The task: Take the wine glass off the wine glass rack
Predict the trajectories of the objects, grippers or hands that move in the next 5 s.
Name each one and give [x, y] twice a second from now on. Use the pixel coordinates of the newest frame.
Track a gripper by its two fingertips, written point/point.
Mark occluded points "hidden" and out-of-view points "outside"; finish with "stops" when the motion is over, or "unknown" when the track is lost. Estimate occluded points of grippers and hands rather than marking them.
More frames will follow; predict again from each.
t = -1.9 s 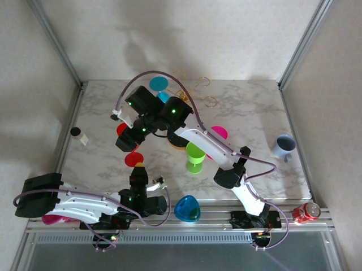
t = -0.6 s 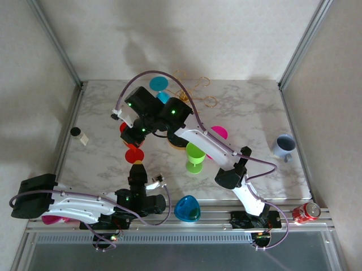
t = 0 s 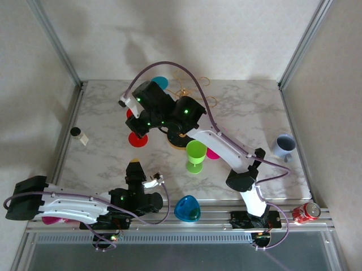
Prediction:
red plastic wine glass: [137, 125] [147, 126] [154, 130] [156, 134] [158, 138] [161, 145] [167, 156] [170, 159] stops
robot's left gripper: [136, 158]/[138, 162] [134, 155]/[138, 159] [131, 152]/[137, 156] [122, 142]/[132, 145] [110, 134]/[123, 134] [109, 122]/[122, 121] [110, 121]/[122, 118] [112, 122]/[123, 118] stops
robot's right gripper: [130, 123]/[130, 123] [139, 122]/[139, 122] [146, 126]/[146, 126] [151, 129]/[152, 129] [151, 130]/[151, 130] [152, 141]/[153, 141] [156, 154]/[157, 153] [160, 158]/[160, 158] [158, 157]/[159, 157] [160, 160]/[160, 159] [162, 160]/[162, 160]

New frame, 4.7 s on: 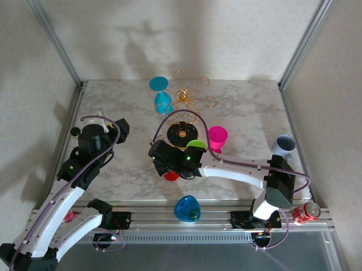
robot's left gripper: [113, 123]/[123, 119] [113, 123]/[123, 119] [113, 123]/[123, 119] [112, 123]/[123, 119] [115, 124]/[125, 120] [122, 108]/[132, 105] [128, 85]/[138, 82] [138, 83]/[145, 79] [144, 86]/[150, 82] [148, 88]/[153, 84] [149, 83]/[153, 80]
robot's right gripper: [161, 160]/[161, 160] [162, 160]/[163, 160] [162, 162]/[168, 159] [157, 158]/[165, 154] [151, 140]/[161, 135] [157, 110]/[166, 106] [162, 97]/[170, 95] [162, 92]/[170, 91] stops

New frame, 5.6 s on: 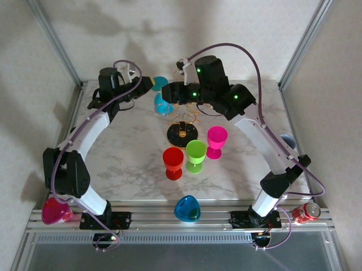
blue plastic wine glass: [162, 97] [158, 89] [160, 91] [161, 91] [161, 91] [162, 91] [161, 90] [157, 87] [152, 84] [144, 86] [130, 95]
robot's left gripper: [153, 83]/[155, 82] [154, 78]/[154, 78] [156, 80]/[157, 80] [157, 78]/[157, 77] [157, 77]/[157, 77] [160, 81]/[160, 81] [162, 78]/[162, 78] [163, 76]/[164, 76] [160, 73]/[160, 73] [142, 70]/[142, 70] [124, 81]/[124, 80]

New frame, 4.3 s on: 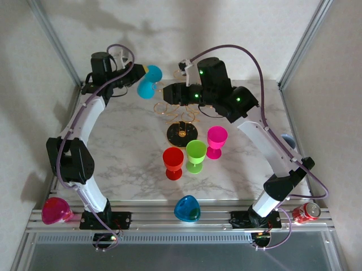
blue plastic wine glass: [149, 82] [135, 91] [121, 100] [114, 108] [115, 115] [114, 120] [112, 127] [113, 134] [118, 139] [123, 142] [125, 144]
robot's left gripper: [148, 70]/[148, 70] [134, 76]/[134, 75] [116, 90]/[117, 90] [120, 97]/[121, 97] [128, 107]/[128, 107] [132, 117]/[133, 117] [131, 129]/[132, 129] [135, 140]/[135, 140] [139, 152]/[139, 152] [138, 161]/[138, 162] [137, 163]/[137, 164]
robot's right gripper: [163, 93]/[171, 92] [163, 94]/[171, 93] [161, 94]/[169, 93] [160, 97]/[168, 96] [159, 98]/[167, 97] [160, 98]/[167, 98] [159, 99]/[167, 98] [158, 99]/[165, 98] [153, 106]/[160, 104] [140, 116]/[148, 111] [128, 128]/[137, 122]

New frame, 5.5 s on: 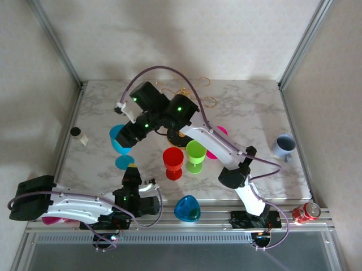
blue plastic wine glass: [122, 145] [124, 145] [124, 146] [125, 145] [127, 144] [132, 135] [139, 129] [142, 128] [141, 129] [141, 130] [144, 134]
robot's left gripper: [131, 163]/[131, 164] [133, 163]/[133, 164] [133, 163]/[133, 164] [133, 163]/[133, 164] [133, 163]/[133, 164] [133, 161]/[132, 164] [132, 155]/[133, 158] [128, 151]/[131, 154] [127, 156]/[127, 158] [134, 161]/[134, 161] [136, 162]/[136, 162]
robot's right gripper: [119, 141]/[129, 131] [116, 148]/[125, 136] [117, 147]/[123, 138] [119, 144]/[119, 144] [120, 141]/[120, 141] [123, 132]/[124, 132] [133, 122]/[133, 122] [135, 119]/[135, 119] [134, 120]/[134, 119] [130, 125]/[130, 125] [131, 132]/[131, 132]

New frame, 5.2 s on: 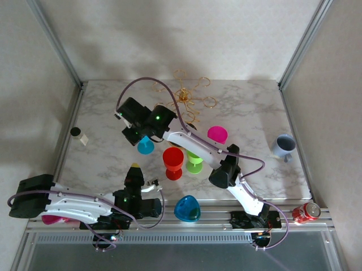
blue plastic wine glass: [145, 135] [146, 139] [147, 142] [147, 144] stops
robot's right gripper: [132, 132]/[132, 132] [133, 136]/[133, 136] [135, 141]/[135, 141] [133, 141]/[134, 141] [133, 140]/[133, 140] [134, 142]/[134, 142] [133, 143]/[134, 143] [133, 143]/[133, 143] [133, 143]/[133, 143] [131, 145]/[136, 141] [128, 141]/[136, 135]

